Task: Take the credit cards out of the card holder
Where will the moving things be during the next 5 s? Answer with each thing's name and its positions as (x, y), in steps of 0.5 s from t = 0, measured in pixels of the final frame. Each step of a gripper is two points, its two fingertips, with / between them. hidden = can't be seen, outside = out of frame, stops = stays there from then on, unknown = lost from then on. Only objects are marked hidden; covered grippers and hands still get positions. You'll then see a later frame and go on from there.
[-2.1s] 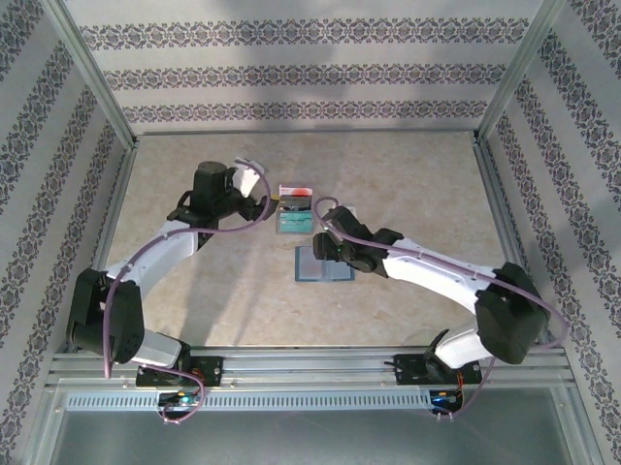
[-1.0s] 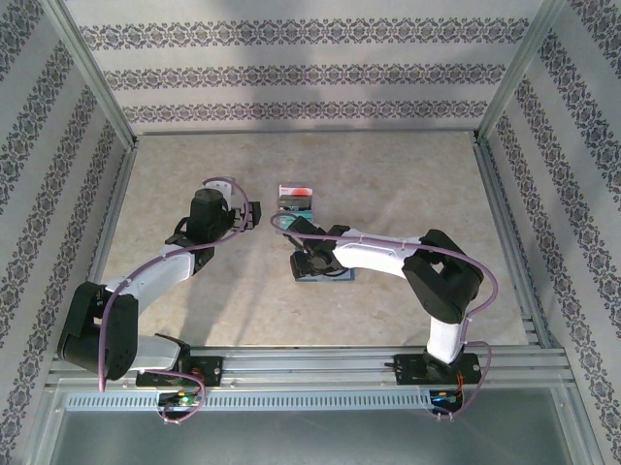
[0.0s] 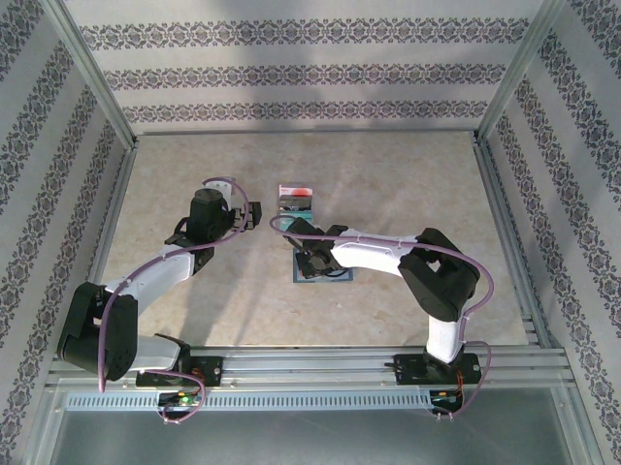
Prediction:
robot's left gripper: (225, 200)/(255, 202) (220, 196)/(252, 197) (216, 197)/(249, 199) (222, 206)/(256, 210) (250, 228)/(283, 239) (265, 247)/(290, 256) (267, 243)/(295, 253) stops
robot's right gripper: (309, 267)/(316, 266) (312, 263)/(323, 260) (329, 261)/(342, 259) (347, 262)/(361, 260) (346, 249)/(359, 250) (321, 254)/(326, 255) (314, 257)/(321, 258) stops

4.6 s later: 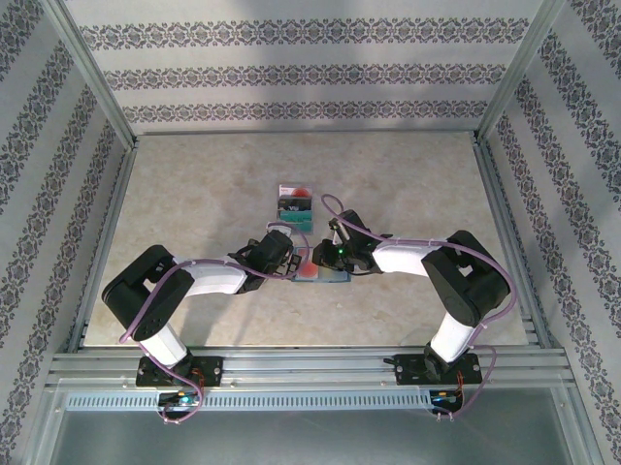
robot's left gripper: (266, 247)/(295, 257) (266, 247)/(295, 258) (264, 247)/(294, 257) (264, 246)/(293, 257) (264, 246)/(293, 257) (263, 246)/(293, 257) (276, 240)/(304, 252) stops

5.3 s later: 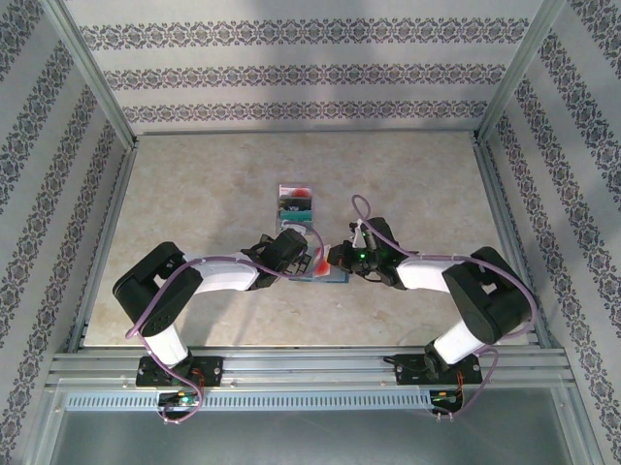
red and white credit card: (321, 261) (333, 258) (330, 253) (328, 248) (317, 255) (312, 257) (312, 255) (310, 243) (309, 224) (309, 219) (309, 219)
robot's left gripper: (276, 243)/(303, 256) (272, 243)/(300, 256) (265, 221)/(298, 236) (275, 216)/(301, 238) (295, 231)/(309, 252) (305, 243)/(312, 262) (309, 252)/(309, 255) (310, 244)/(310, 244) (304, 222)/(304, 222) stops
robot's right gripper: (326, 257)/(326, 258) (336, 253)/(336, 253) (339, 248)/(339, 248) (330, 245)/(331, 245) (318, 250)/(318, 250) (315, 252)/(315, 251) (314, 252)/(314, 252) (320, 250)/(328, 243) (326, 242)/(335, 237) (317, 232)/(322, 227) (315, 228)/(315, 227)

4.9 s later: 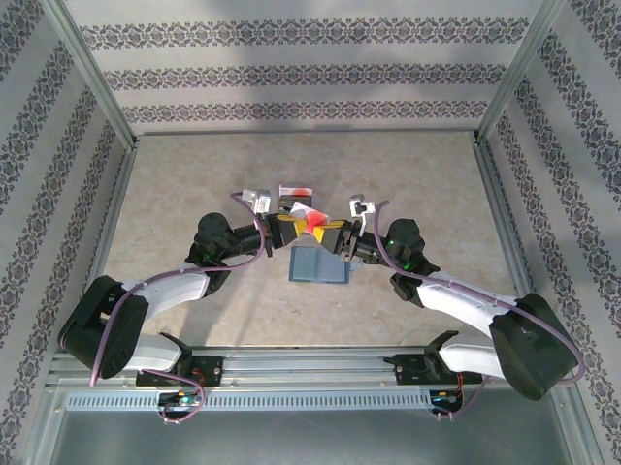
red and white credit card: (309, 219) (310, 220) (308, 230) (302, 238) (301, 243) (300, 245) (299, 246) (300, 233) (302, 210) (301, 199) (299, 196)
robot's left gripper: (306, 222)/(306, 222) (297, 215)/(303, 226) (280, 187)/(296, 208) (299, 202)/(304, 222) (301, 223)/(302, 242) (301, 232)/(301, 242) (300, 242)/(299, 247) (301, 242)/(301, 242) (299, 220)/(299, 220) (300, 198)/(300, 198) (300, 189)/(301, 189)
robot's right gripper: (315, 229)/(317, 227) (317, 230)/(317, 230) (317, 239)/(317, 238) (311, 245)/(312, 245) (308, 248)/(308, 248) (308, 251)/(308, 251) (306, 251)/(306, 251) (305, 253)/(312, 245) (319, 243)/(342, 228) (342, 231)/(374, 227) (354, 230)/(388, 231)

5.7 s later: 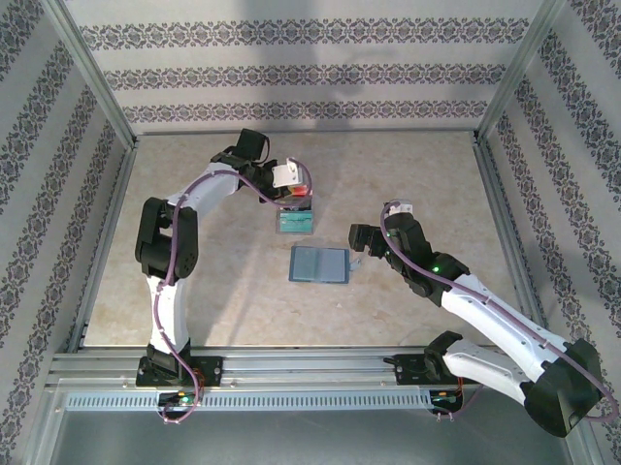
robot's left gripper: (293, 187)/(293, 188) (296, 188)/(296, 188) (296, 191)/(296, 191) (297, 191)/(297, 191) (299, 192)/(299, 196) (297, 192)/(298, 195) (297, 188)/(297, 188) (295, 185)/(296, 193) (295, 183)/(296, 194) (273, 157)/(288, 190) (219, 184)/(253, 196)
robot's right gripper: (357, 227)/(392, 230) (358, 226)/(392, 229) (357, 225)/(391, 228) (355, 227)/(389, 230) (353, 228)/(387, 231) (352, 229)/(386, 231) (350, 231)/(384, 233) (350, 229)/(383, 231) (350, 230)/(382, 232) (332, 235)/(365, 235) (302, 253)/(332, 249)

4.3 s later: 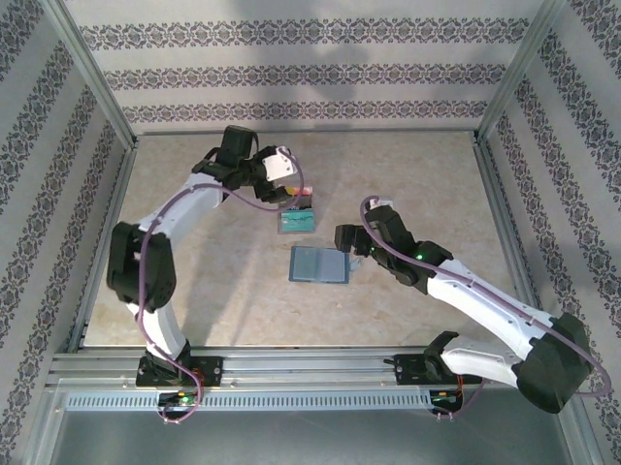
blue card holder: (319, 264) (319, 264) (319, 264) (319, 264) (319, 264) (314, 266) (314, 267) (333, 266) stops
robot's left gripper: (287, 160)/(293, 188) (243, 174)/(271, 197) (203, 205)/(238, 206) (199, 214)/(234, 211) (200, 216)/(234, 212) (199, 216)/(234, 211) (195, 215)/(229, 210) (195, 215)/(230, 210) (201, 217)/(235, 212) (240, 232)/(273, 236) (240, 234)/(273, 237)
robot's right gripper: (342, 230)/(375, 231) (314, 246)/(345, 243) (295, 261)/(324, 256) (292, 264)/(318, 260) (294, 267)/(316, 263) (299, 267)/(311, 264) (311, 267)/(325, 263) (335, 261)/(349, 259) (343, 252)/(356, 251) (339, 253)/(349, 254) (324, 262)/(331, 263)

